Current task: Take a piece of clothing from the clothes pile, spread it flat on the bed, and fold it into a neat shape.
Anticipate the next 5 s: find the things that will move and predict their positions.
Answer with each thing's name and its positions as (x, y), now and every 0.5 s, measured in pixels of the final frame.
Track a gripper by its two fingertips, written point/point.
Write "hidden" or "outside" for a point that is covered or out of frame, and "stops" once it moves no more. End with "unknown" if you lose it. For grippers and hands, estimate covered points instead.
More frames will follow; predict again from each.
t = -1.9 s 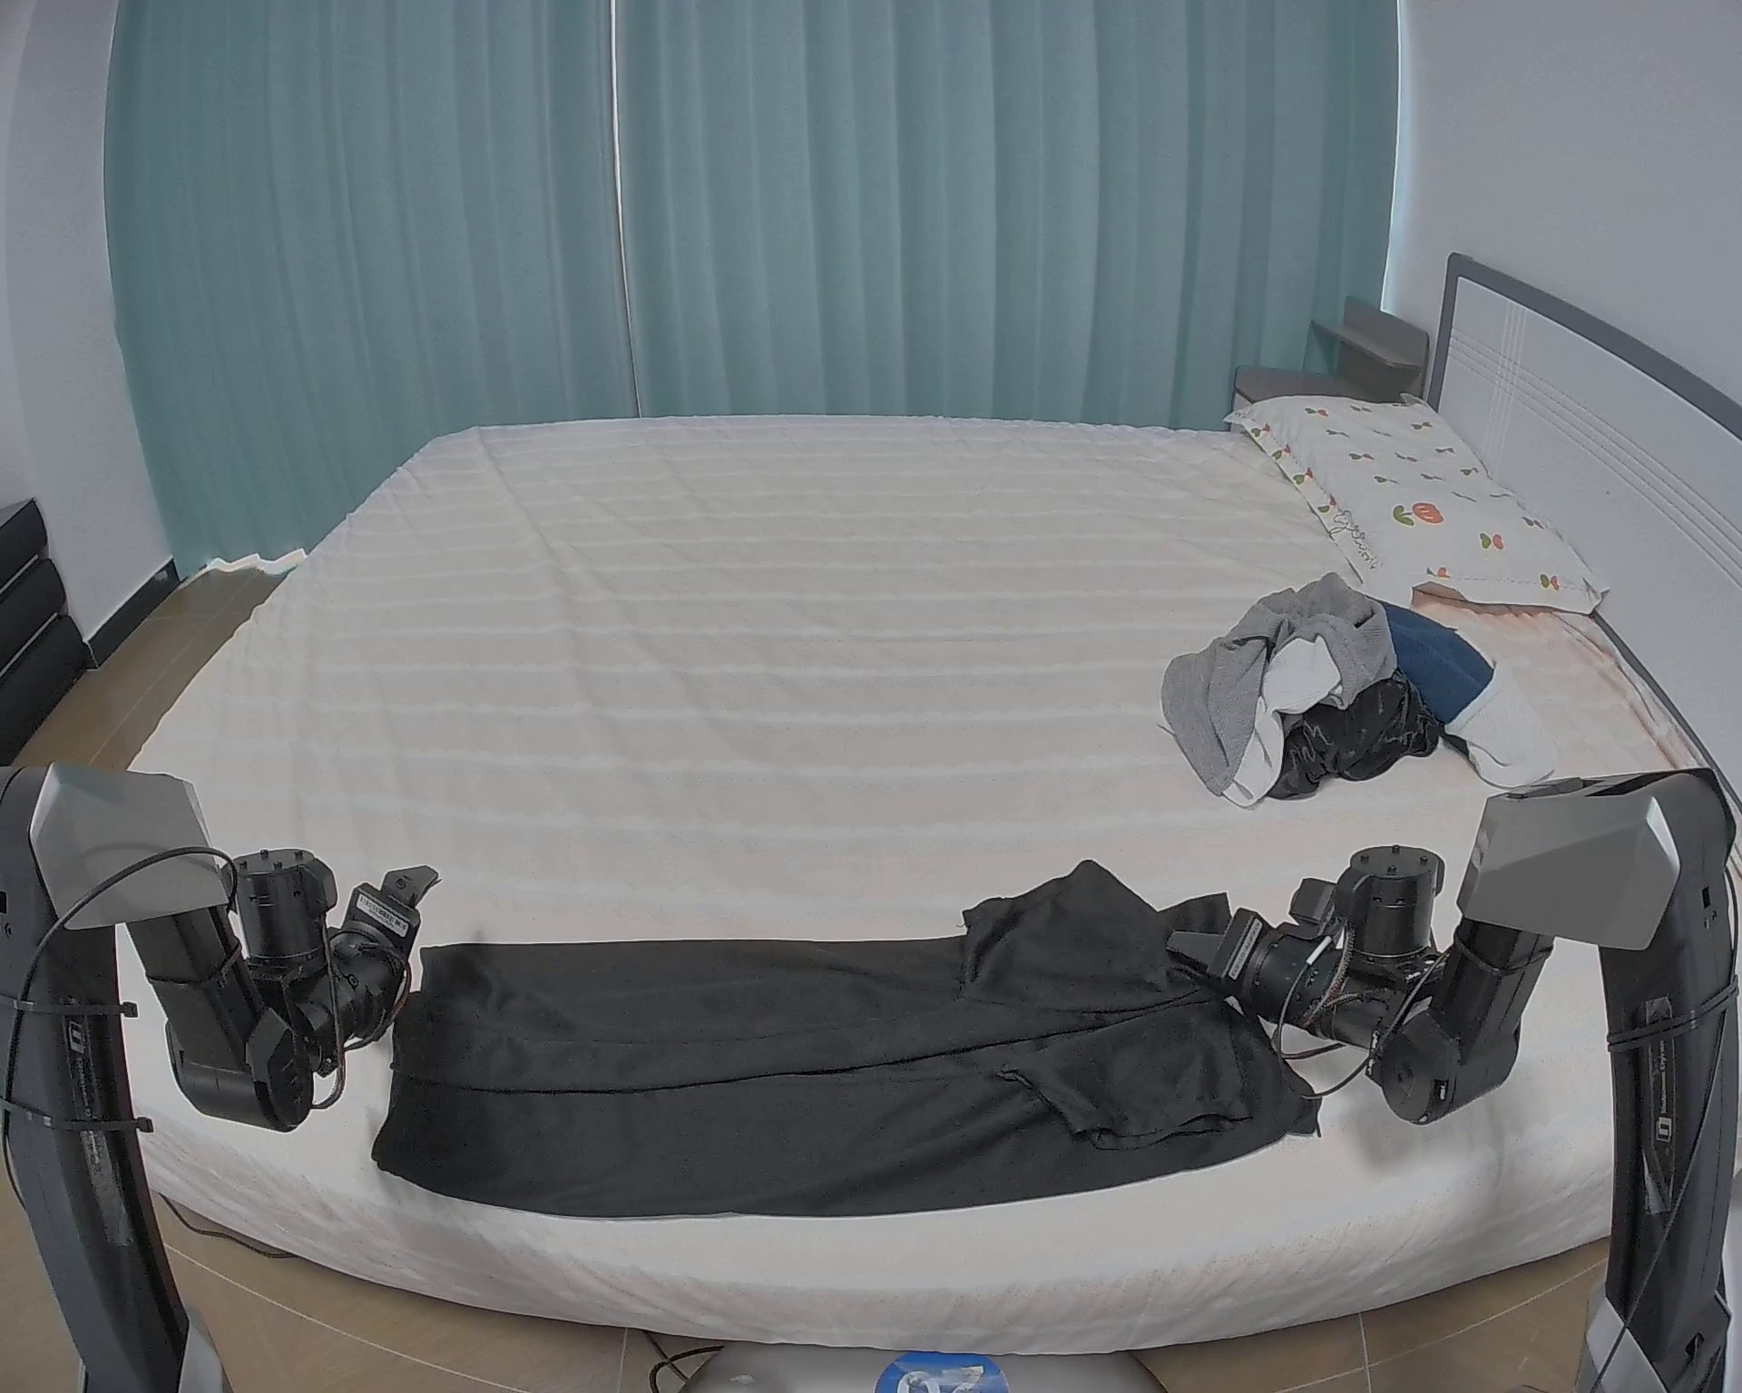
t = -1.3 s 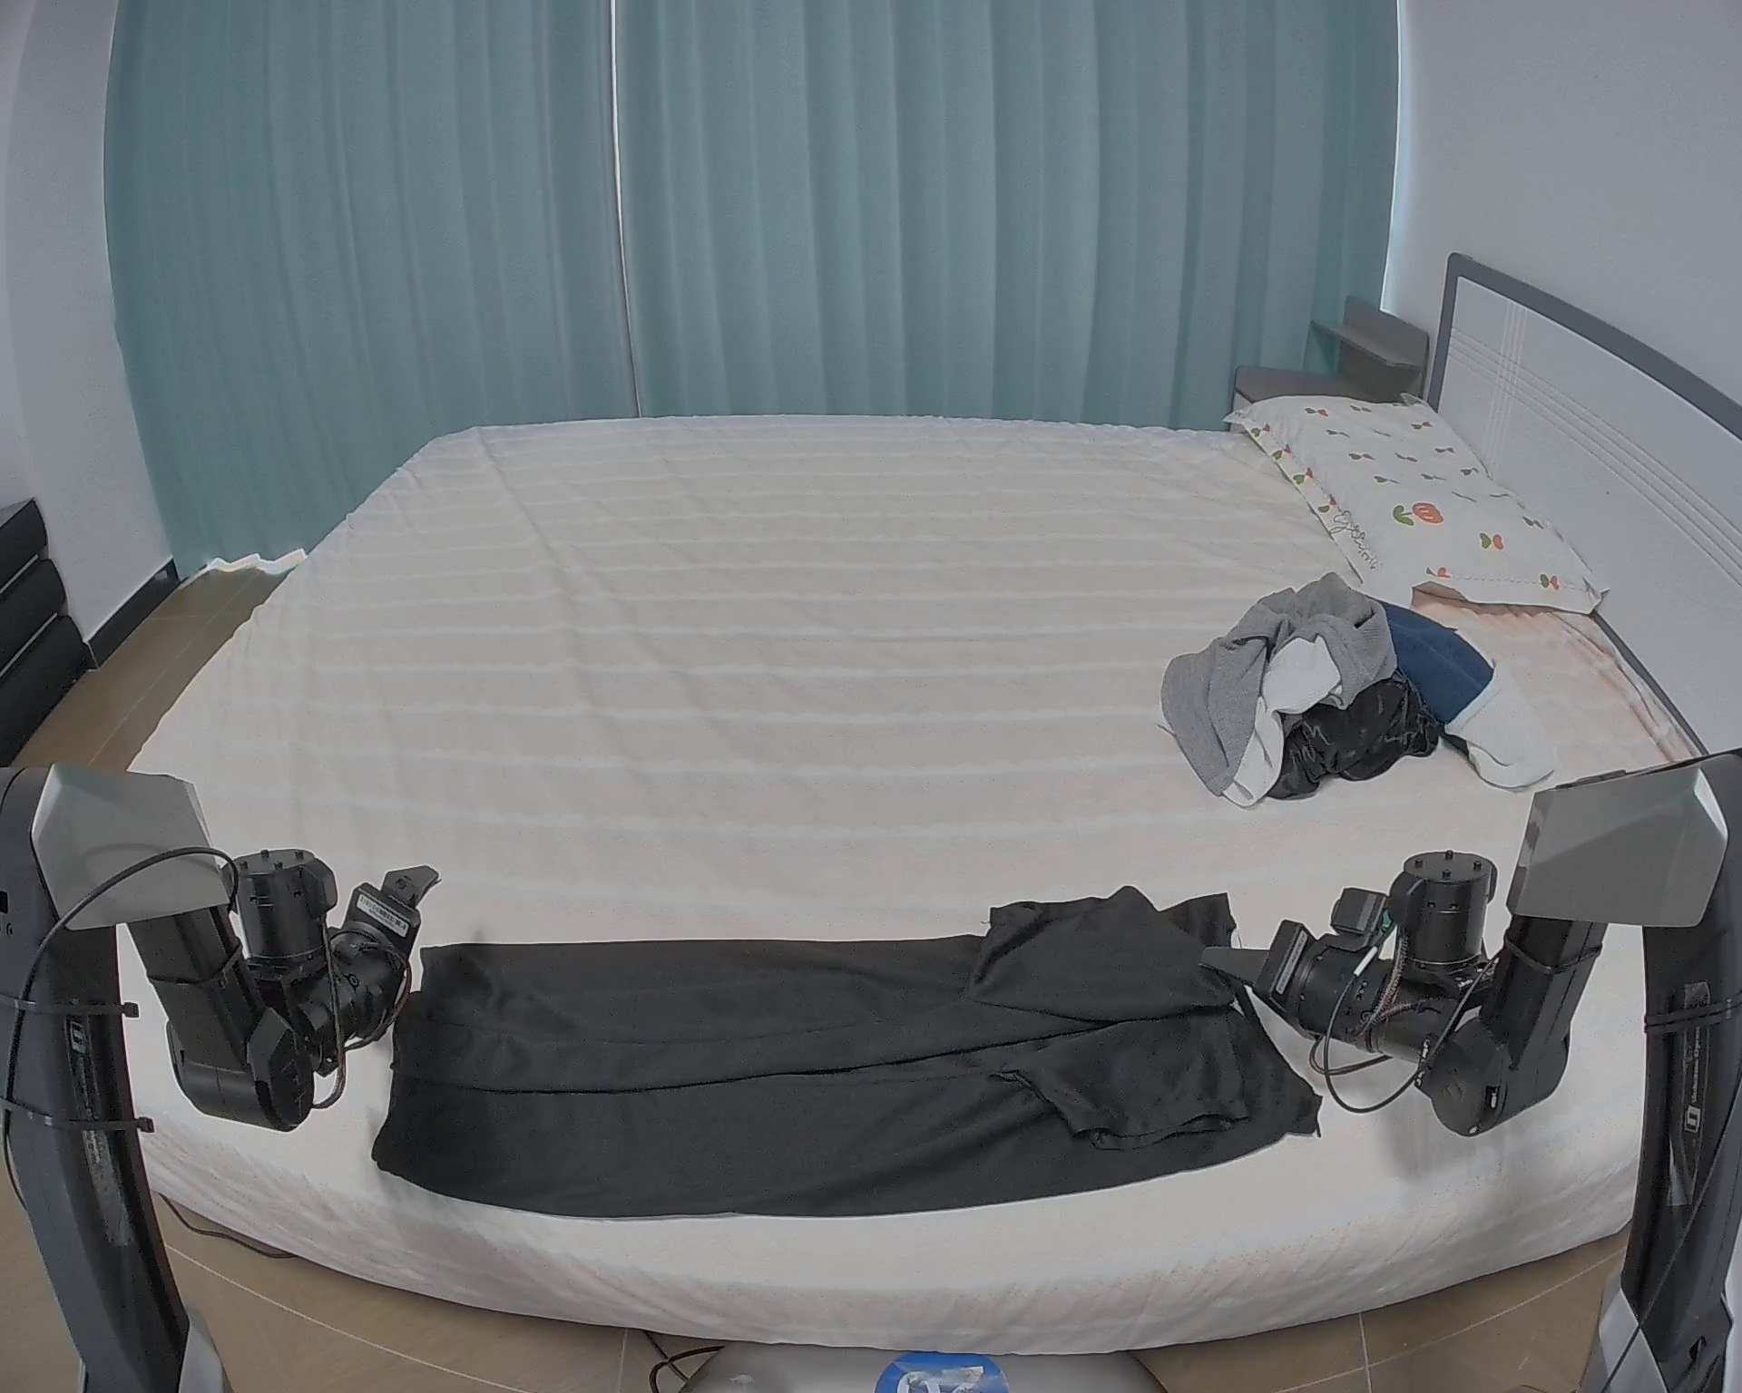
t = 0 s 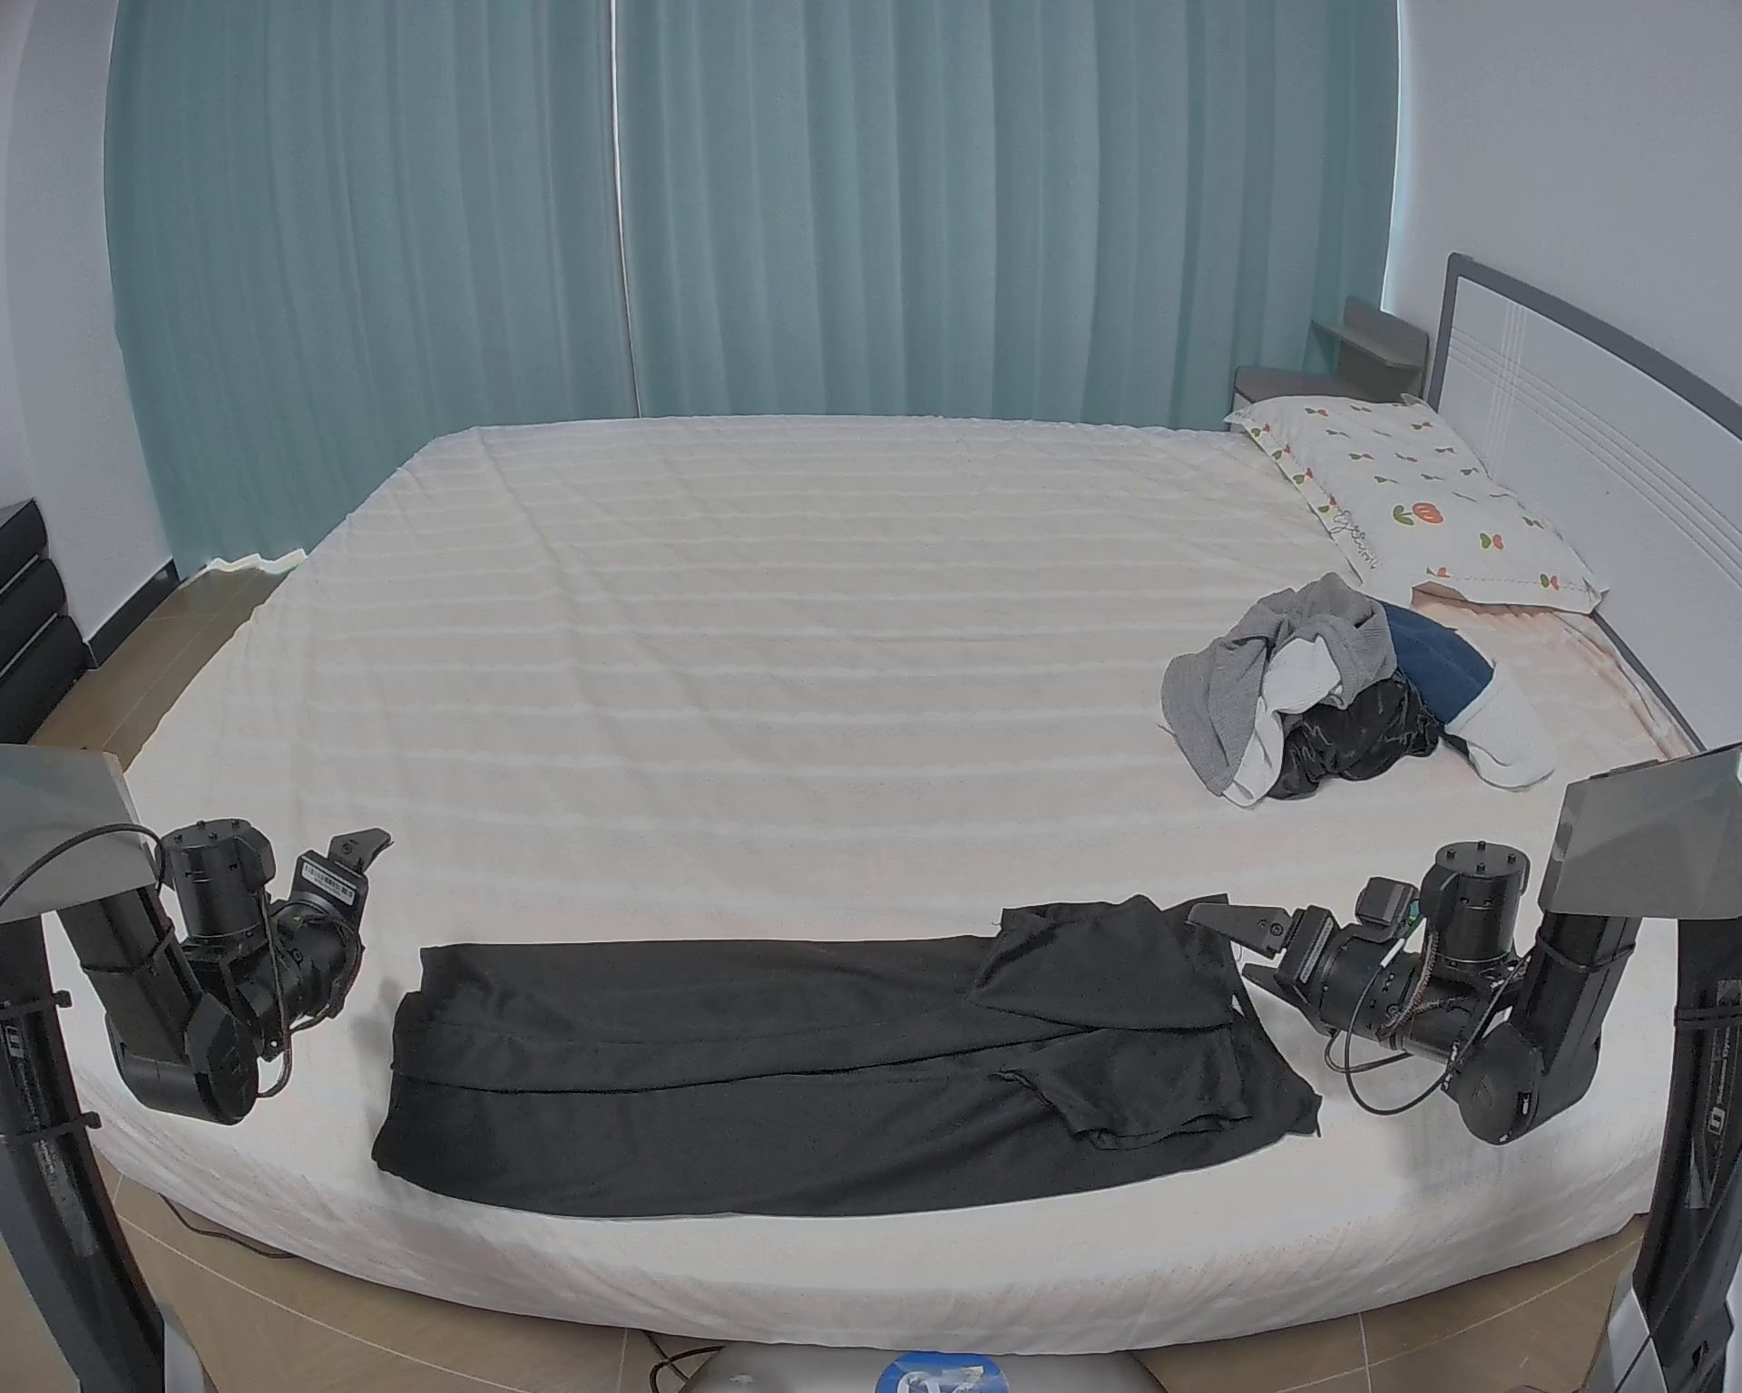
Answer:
black T-shirt: (849, 1064) (846, 1026) stops
robot's left gripper: (360, 940)/(385, 834) (377, 993)/(402, 880) (400, 1096)/(438, 994) (399, 1156)/(454, 1068) (411, 1125)/(464, 1051) (412, 1084)/(416, 1078) (400, 1060)/(404, 1054) (400, 1055)/(404, 1048) (384, 1033)/(387, 1026) (381, 1053)/(389, 1037) (336, 1074)/(372, 976)
robot's right gripper: (1199, 900)/(1248, 957) (1197, 921)/(1245, 998) (1204, 977)/(1244, 1066) (1199, 1012)/(1247, 1092) (1195, 1034)/(1248, 1109) (1207, 1026)/(1259, 1101) (1204, 1041)/(1260, 1115) (1245, 1043)/(1258, 1060) (1267, 1081)/(1272, 1085) (1257, 1109)/(1270, 1116) (1270, 1018)/(1341, 1073)

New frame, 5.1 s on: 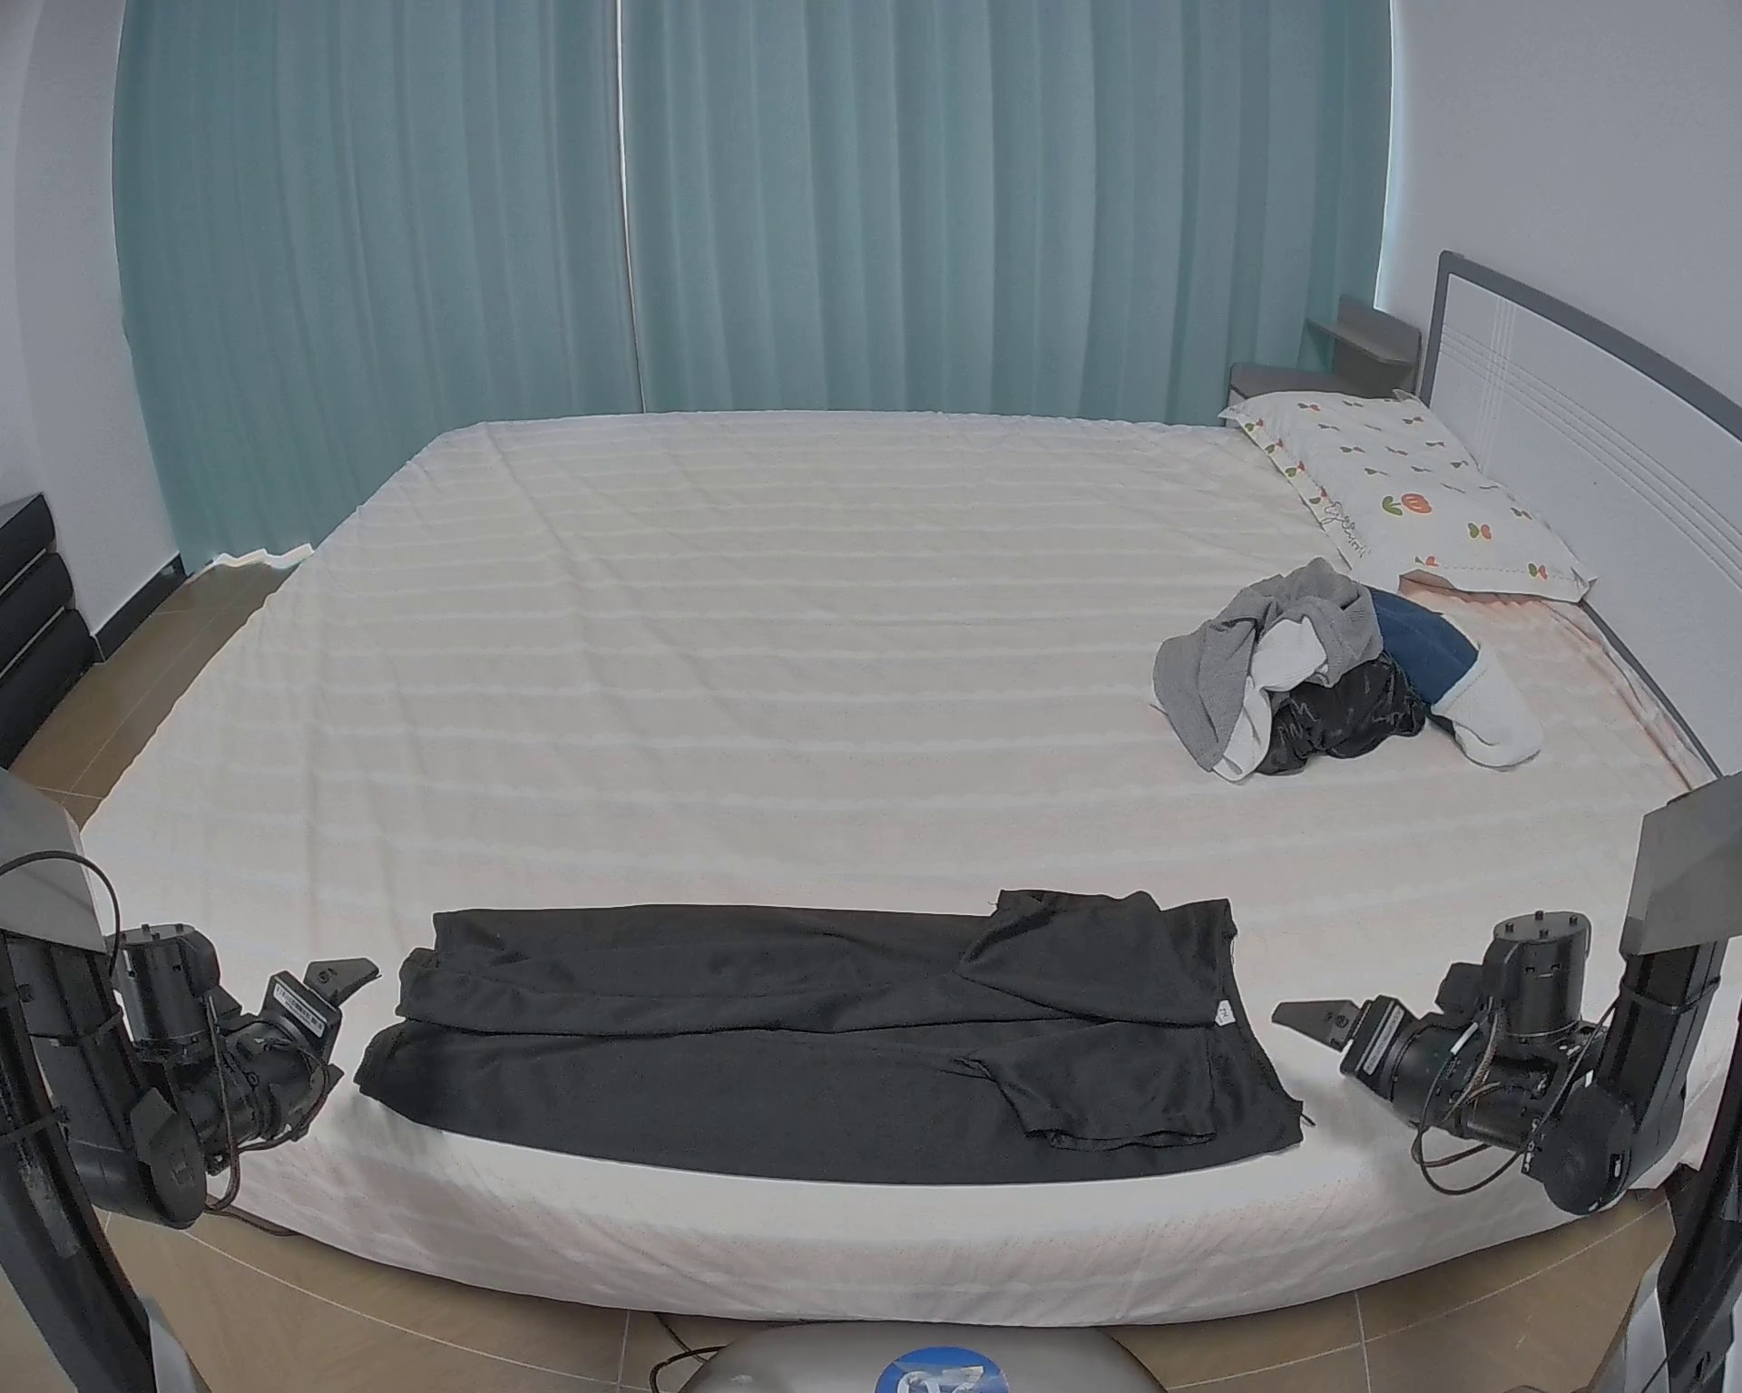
black T-shirt: (846, 1037) (850, 1037) (885, 1043) (908, 1048) (909, 1048) (909, 1048) (906, 1046) (898, 1043) stops
robot's left gripper: (334, 1062)/(368, 964) (306, 1027)/(334, 927) (317, 1037)/(345, 938) (396, 956)/(441, 865) (446, 965)/(522, 900) (463, 999)/(535, 944) (469, 976)/(474, 973) (459, 904)/(463, 900) (458, 870)/(461, 865) stops
robot's right gripper: (1291, 992)/(1358, 1050) (1337, 906)/(1367, 998) (1324, 903)/(1349, 997) (1288, 934)/(1318, 1023) (1257, 968)/(1293, 1052) (1252, 977)/(1293, 1058) (1258, 967)/(1298, 1049) (1240, 947)/(1292, 1029) (1206, 934)/(1270, 1018) (1202, 933)/(1270, 1015) (1233, 954)/(1247, 971)

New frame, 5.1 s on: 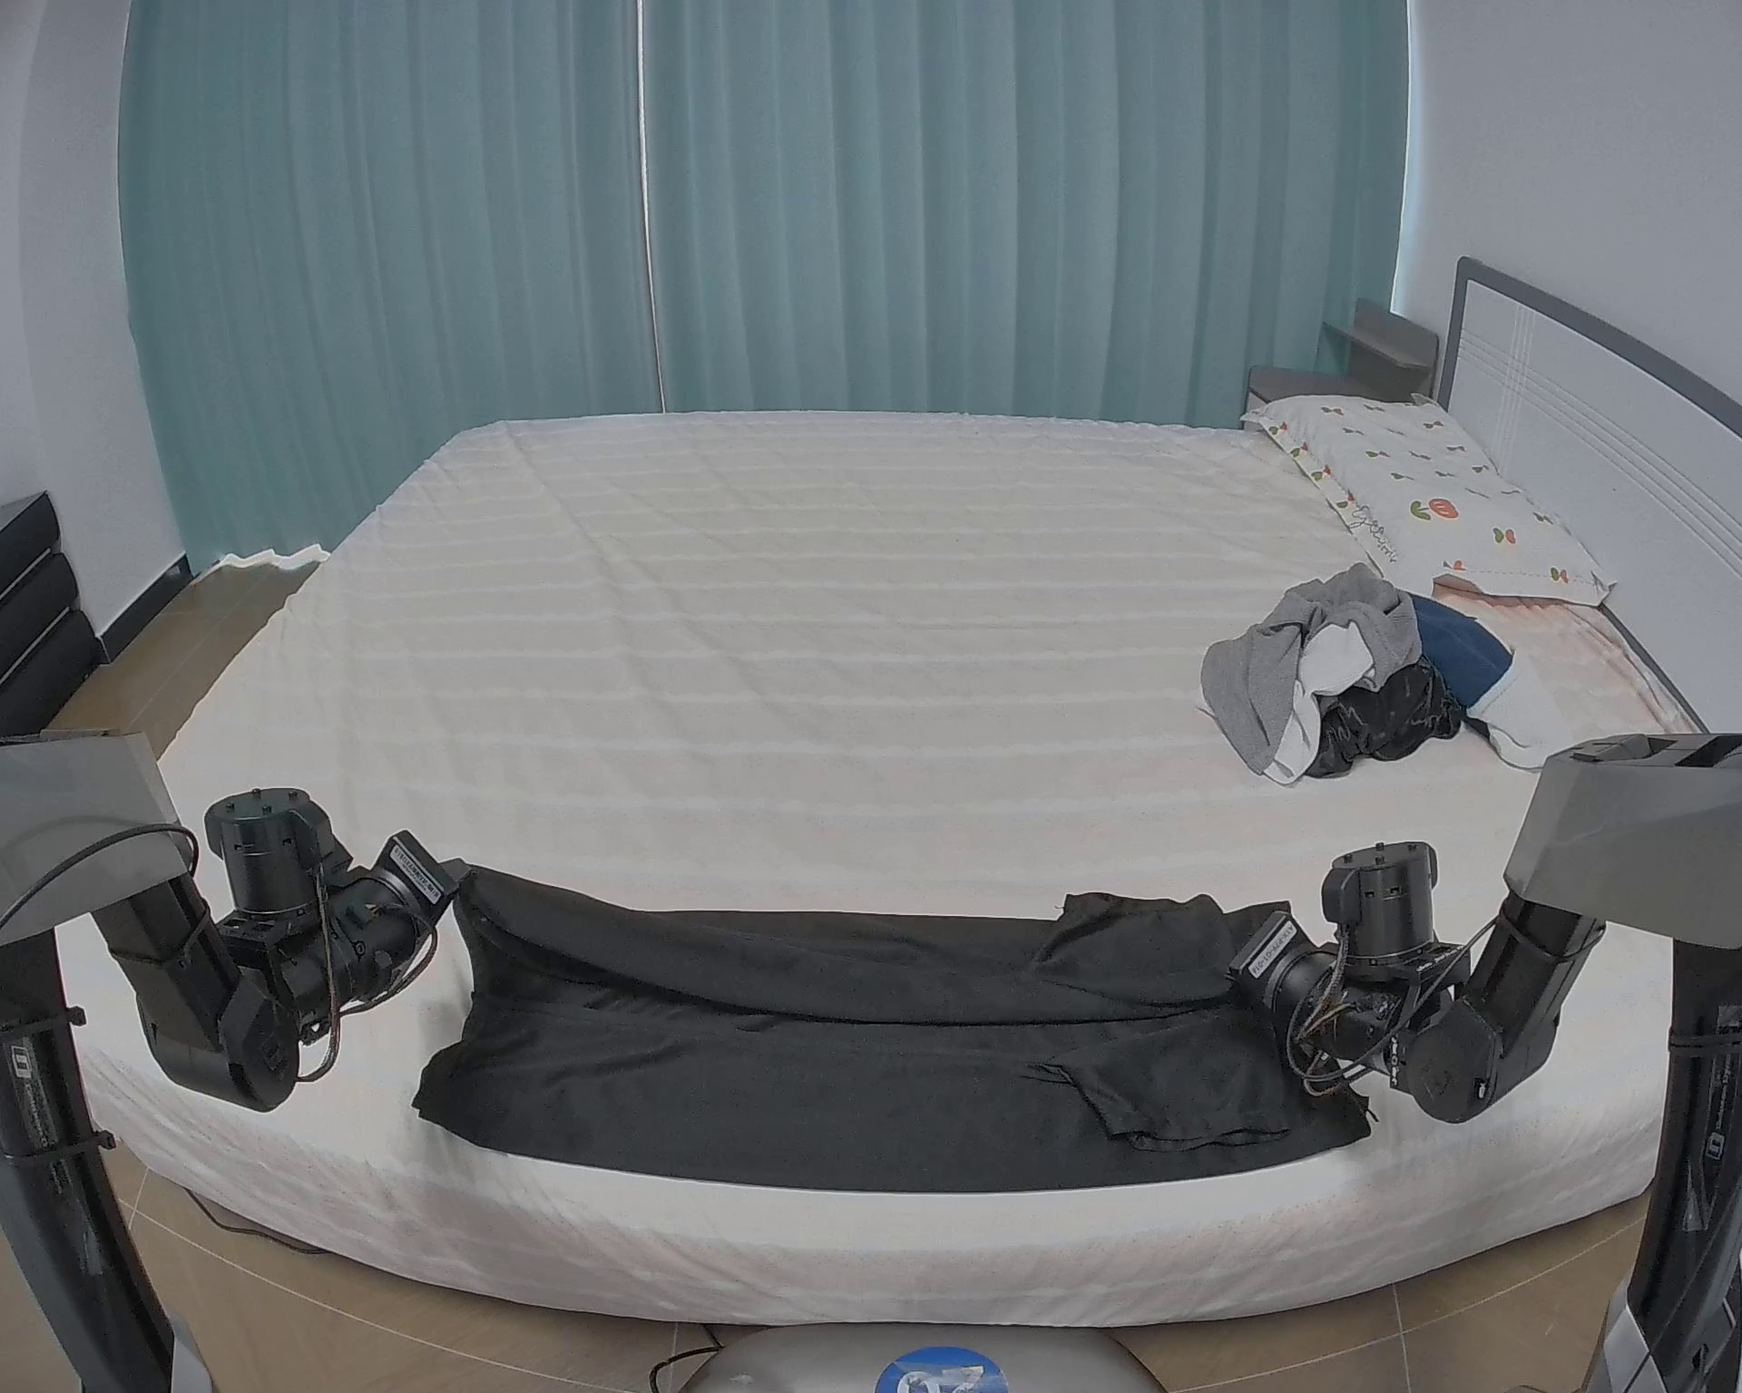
black T-shirt: (893, 1039) (882, 1028) (879, 985) (891, 1038) stops
robot's left gripper: (460, 870)/(463, 865) (452, 828)/(455, 823) (439, 787)/(441, 781) (445, 923)/(449, 919) (453, 999)/(457, 996) (419, 1013)/(480, 977) (401, 984)/(459, 917) (426, 989)/(497, 927) (452, 1019)/(538, 983) (473, 1026)/(533, 1003) (480, 1003)/(486, 1001)
robot's right gripper: (1240, 956)/(1244, 961) (1245, 861)/(1248, 866) (1264, 797)/(1266, 802) (1259, 938)/(1262, 942) (1253, 1002)/(1257, 1005) (1242, 955)/(1300, 1024) (1292, 925)/(1332, 1005) (1288, 934)/(1326, 1013) stops

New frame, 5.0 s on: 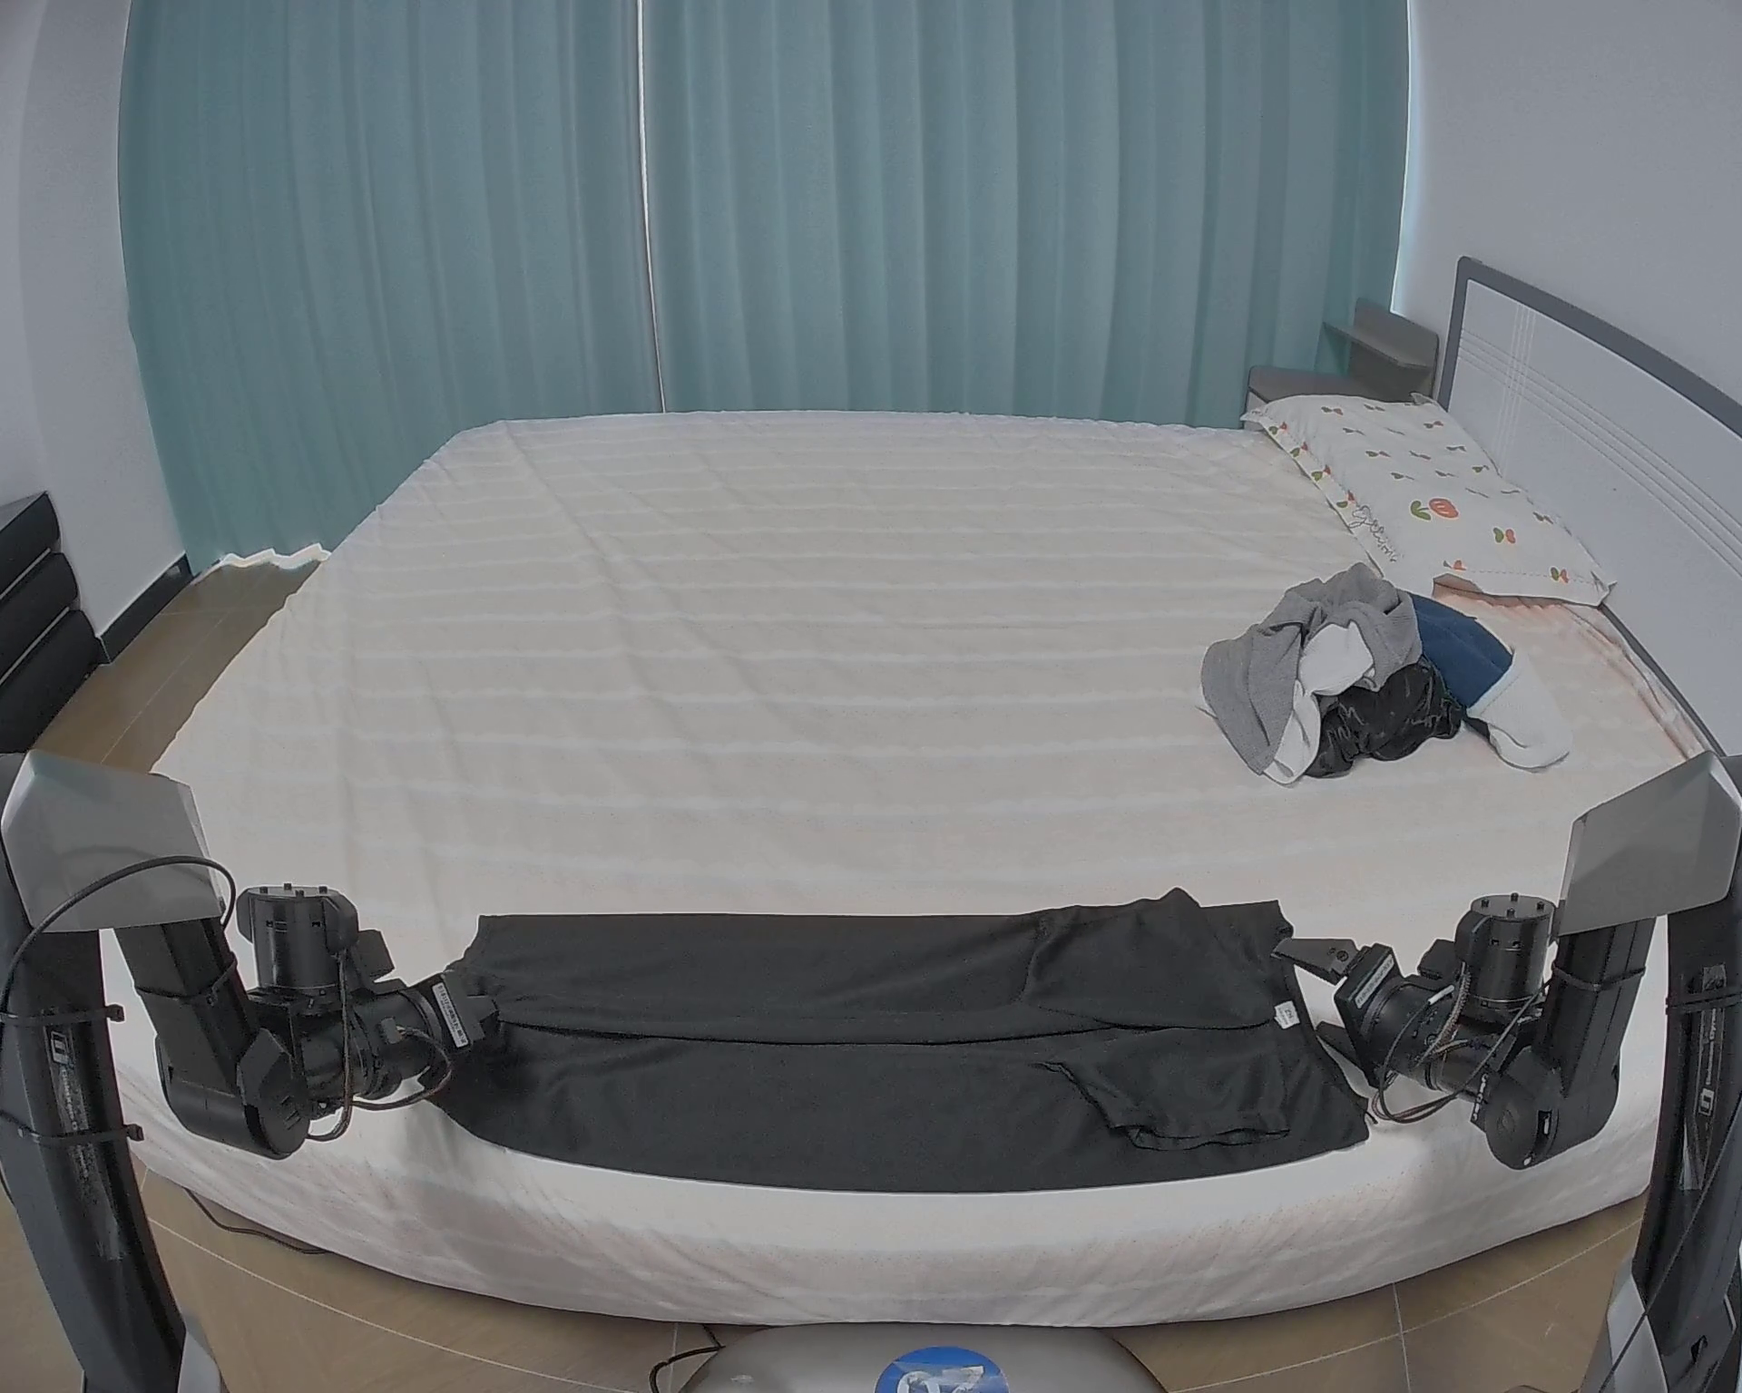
black T-shirt: (896, 1045) (898, 1042) (906, 1032) (915, 1023) (853, 1027) (792, 1031) (697, 1031) (602, 1031) (506, 1031) stops
robot's left gripper: (480, 1003)/(486, 1001) (465, 998)/(470, 996) (473, 974)/(477, 971) (504, 941)/(509, 937) (532, 925)/(538, 921) (554, 917)/(559, 912) (561, 913)/(566, 908) (601, 924)/(606, 919) (641, 942)/(646, 937) (624, 991)/(710, 917) (602, 984)/(680, 894)
robot's right gripper: (1286, 938)/(1323, 1018) (1291, 931)/(1326, 1012) (1304, 911)/(1333, 997) (1343, 874)/(1366, 962) (1330, 892)/(1355, 977) (1327, 896)/(1353, 981) stops

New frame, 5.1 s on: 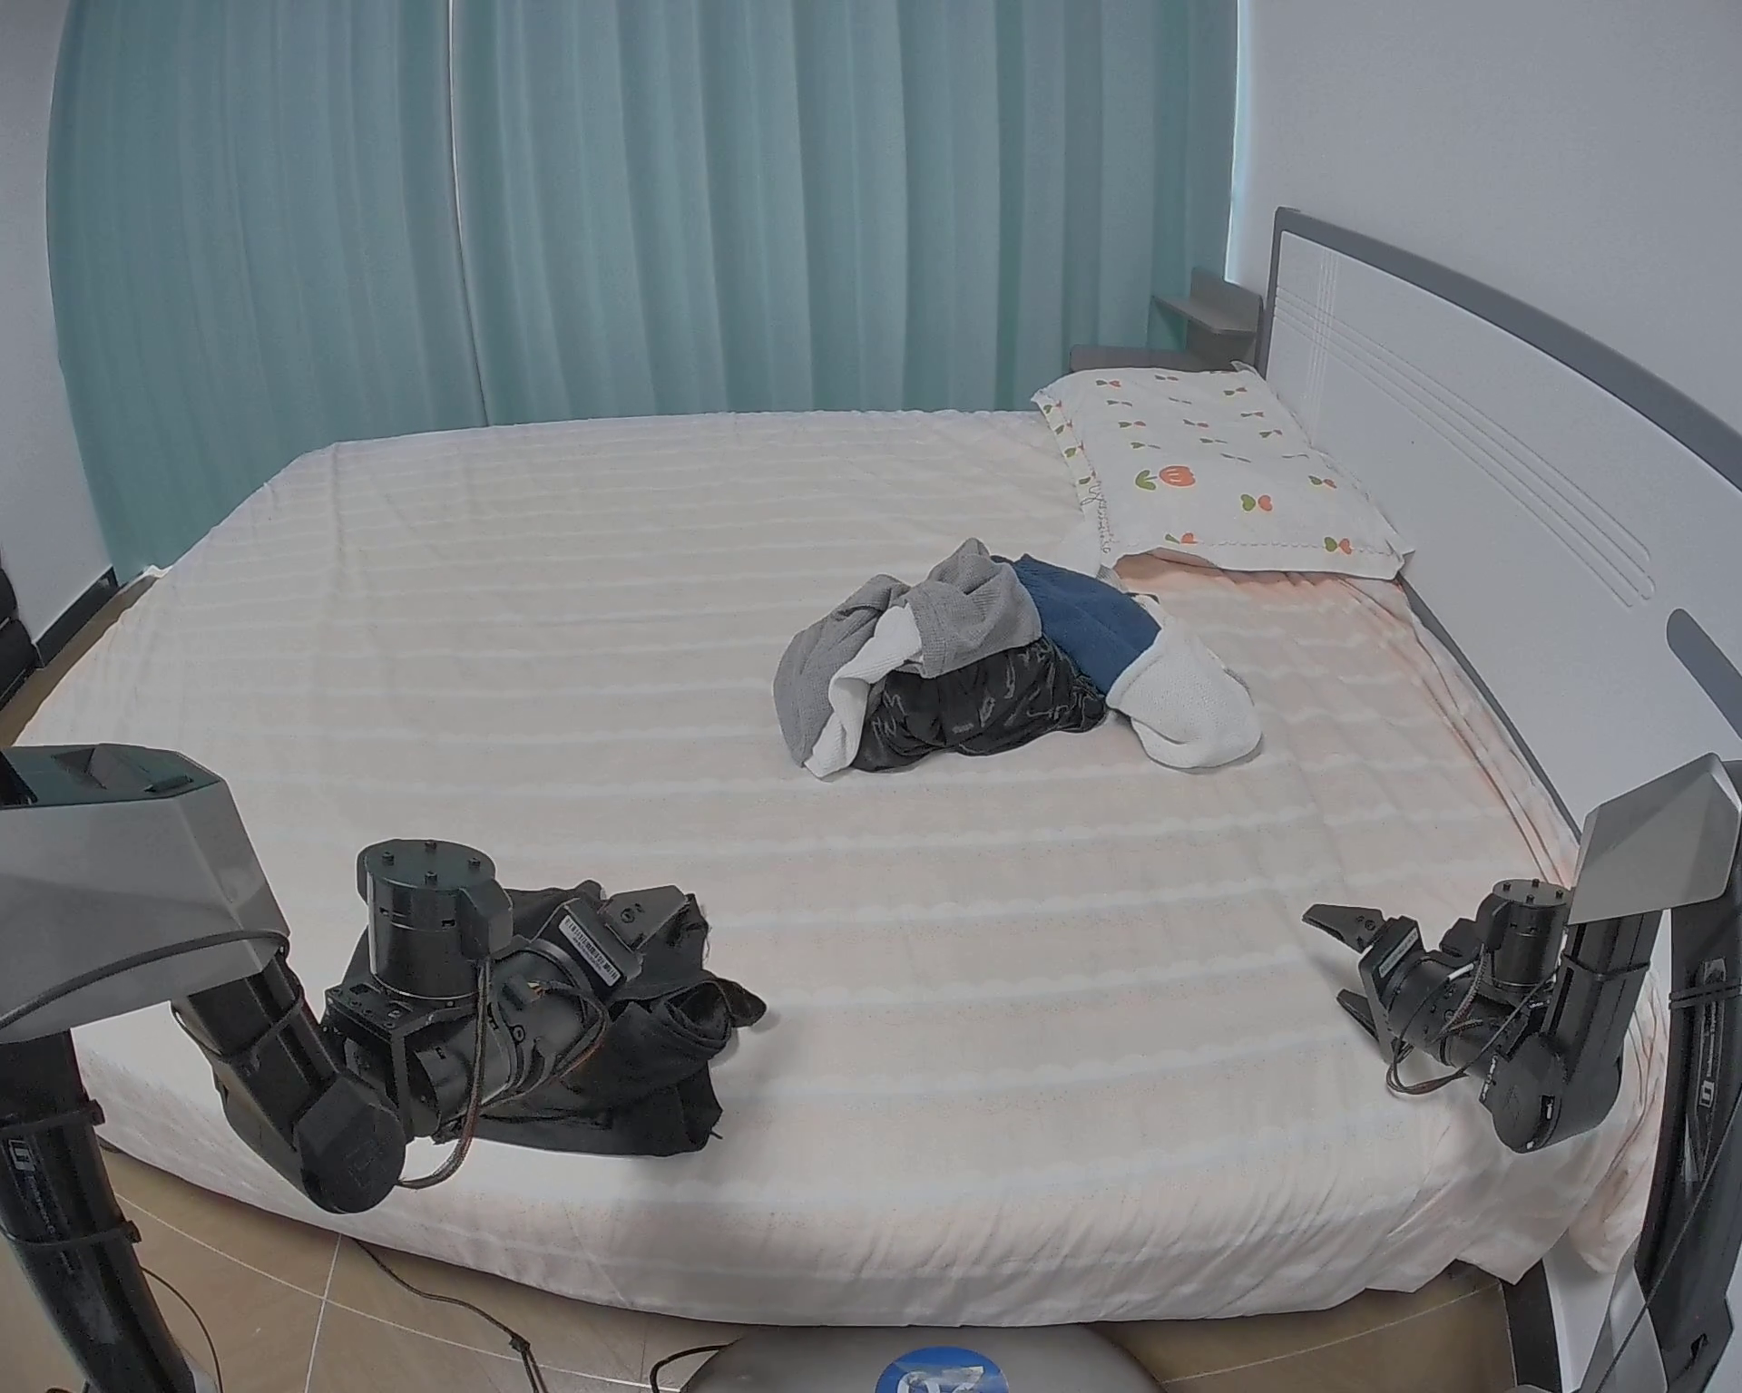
black T-shirt: (509, 1026) (517, 996) (558, 993) (689, 997) (819, 1000) (950, 1004) (978, 1031) (983, 1053) stops
robot's left gripper: (595, 986)/(673, 896) (548, 952)/(618, 857) (521, 931)/(573, 829) (503, 925)/(551, 821) (506, 931)/(554, 828) (511, 937)/(560, 835) (526, 947)/(565, 837) (535, 977)/(581, 874) stops
robot's right gripper: (1318, 905)/(1347, 987) (1317, 907)/(1346, 989) (1316, 909)/(1346, 990) (1317, 907)/(1347, 989) (1313, 901)/(1342, 983) (1302, 890)/(1333, 972) (1243, 886)/(1288, 964) (1082, 933)/(1146, 999) (996, 956)/(1072, 1019) (1028, 882)/(1103, 948) (1089, 820)/(1157, 890)

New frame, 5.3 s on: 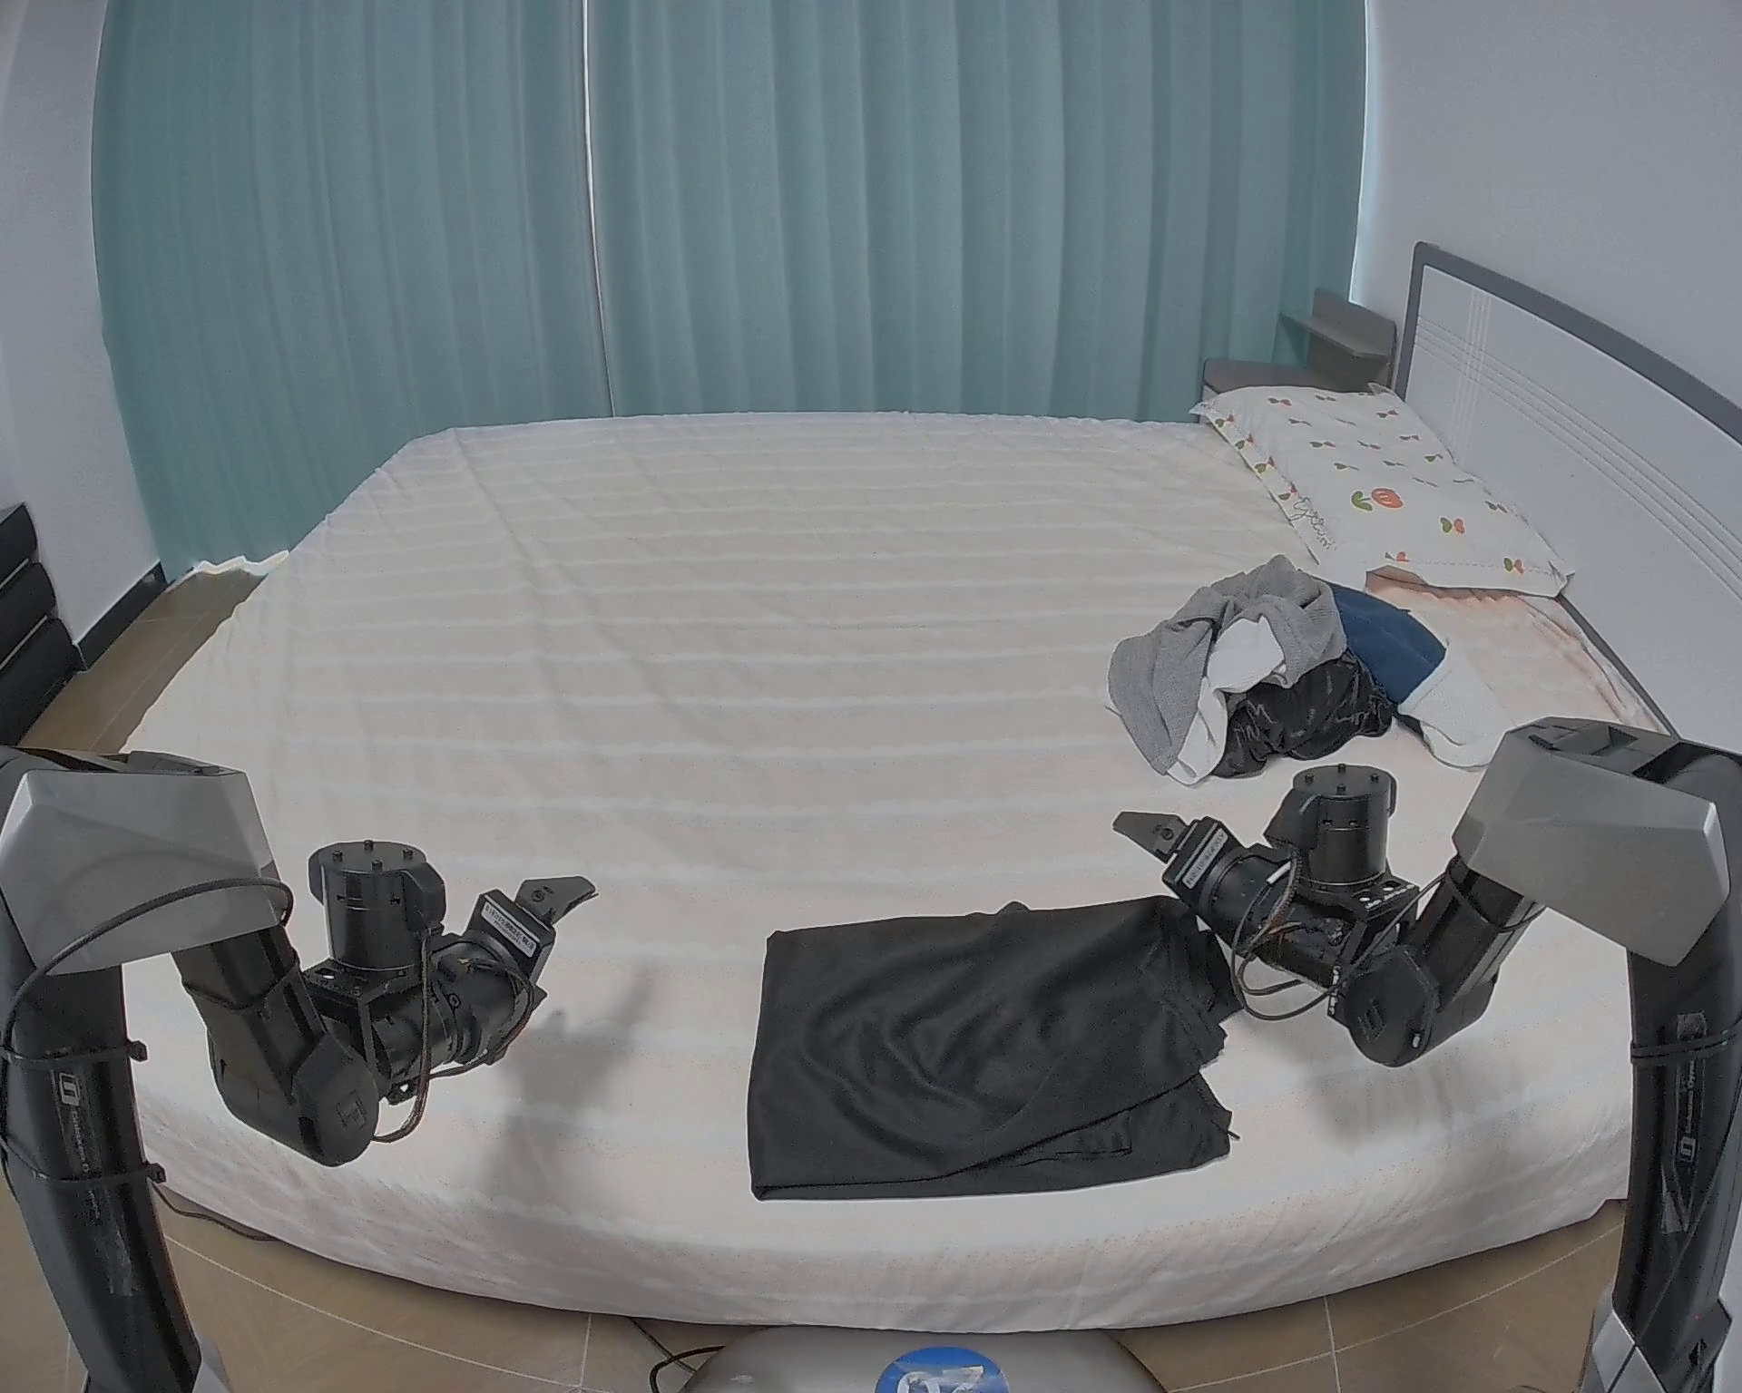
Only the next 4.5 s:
robot's right gripper: (1134, 811)/(1202, 879) (1159, 877)/(1227, 924) (1128, 944)/(1198, 974) (1191, 1037)/(1195, 1038) (1226, 1063)/(1230, 1062) (1218, 1055)/(1288, 1050) (1189, 921)/(1249, 955) (1162, 854)/(1215, 908) (1158, 865)/(1194, 902) (1201, 872)/(1204, 875)

